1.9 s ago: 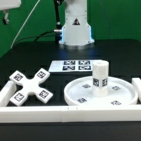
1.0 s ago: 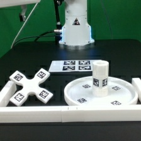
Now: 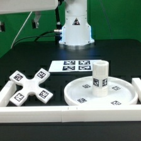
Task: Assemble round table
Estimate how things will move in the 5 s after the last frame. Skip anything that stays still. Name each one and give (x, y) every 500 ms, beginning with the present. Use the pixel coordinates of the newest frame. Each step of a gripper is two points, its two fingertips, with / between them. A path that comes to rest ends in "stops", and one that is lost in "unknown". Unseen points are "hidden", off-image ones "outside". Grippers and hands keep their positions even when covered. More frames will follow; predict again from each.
white cross-shaped table base: (31, 87) (31, 87) (31, 87) (31, 87) (31, 87) (31, 87) (31, 87) (31, 87) (31, 87) (30, 87) (32, 84)
gripper: (6, 30)/(32, 28) (21, 46)/(48, 45) (21, 48)/(48, 47) (25, 57)/(52, 58) (21, 68)/(48, 66) (19, 72)/(45, 69) (15, 76)/(40, 74) (18, 85)/(43, 83) (19, 86)/(43, 84) (18, 88)/(42, 86) (21, 88)/(37, 87)

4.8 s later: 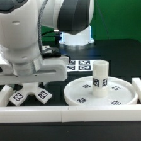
white cross-shaped table base: (30, 87) (35, 80) (40, 72) (49, 64) (65, 55) (88, 45) (95, 46) (101, 51) (101, 56) (101, 57) (101, 58)
gripper: (18, 88)/(41, 86) (21, 88)/(37, 87) (30, 69)/(47, 68) (42, 60)/(60, 60) (56, 56)/(74, 56) (81, 41)/(100, 41) (84, 43)/(102, 43) (94, 50)/(111, 50) (92, 55)/(109, 55) (91, 58)/(108, 58) (92, 57)/(109, 59)

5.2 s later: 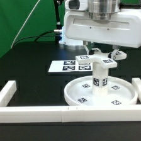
gripper: (94, 57)/(109, 60) (96, 57)/(106, 61) (96, 55)/(108, 60) (92, 48)/(115, 49) (87, 51)/(113, 48) (90, 53)/(112, 49) (91, 57)/(113, 53) (90, 63)/(111, 59) (93, 63)/(108, 60) (92, 62)/(109, 62) (94, 61)/(108, 63)

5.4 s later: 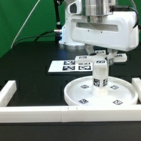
gripper: (94, 60)/(108, 64) (92, 51)/(114, 54) (89, 51)/(114, 48) (92, 53)/(113, 49) (94, 55)/(111, 51) (93, 63)/(110, 58) (94, 62)/(107, 59) (93, 62)/(110, 62) (93, 61)/(110, 63) (96, 61)/(106, 64) (96, 57)/(110, 62)

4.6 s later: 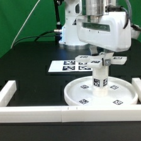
gripper: (97, 61)/(105, 64) (96, 54)/(112, 58) (92, 51)/(118, 50) (90, 53)/(115, 50) (91, 57)/(113, 52) (89, 59)/(112, 55) (88, 61)/(111, 57) (91, 60)/(107, 58) (92, 60)/(108, 59) (94, 59)/(108, 61) (96, 58)/(107, 62)

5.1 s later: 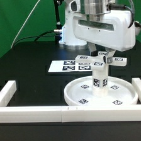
gripper: (97, 58)/(107, 62) (95, 52)/(114, 56) (92, 49)/(117, 49) (91, 54)/(114, 49) (90, 57)/(111, 52) (87, 68)/(108, 63) (90, 67)/(105, 64) (91, 66)/(108, 65) (93, 65)/(109, 66) (95, 64)/(107, 67) (98, 63)/(104, 68)

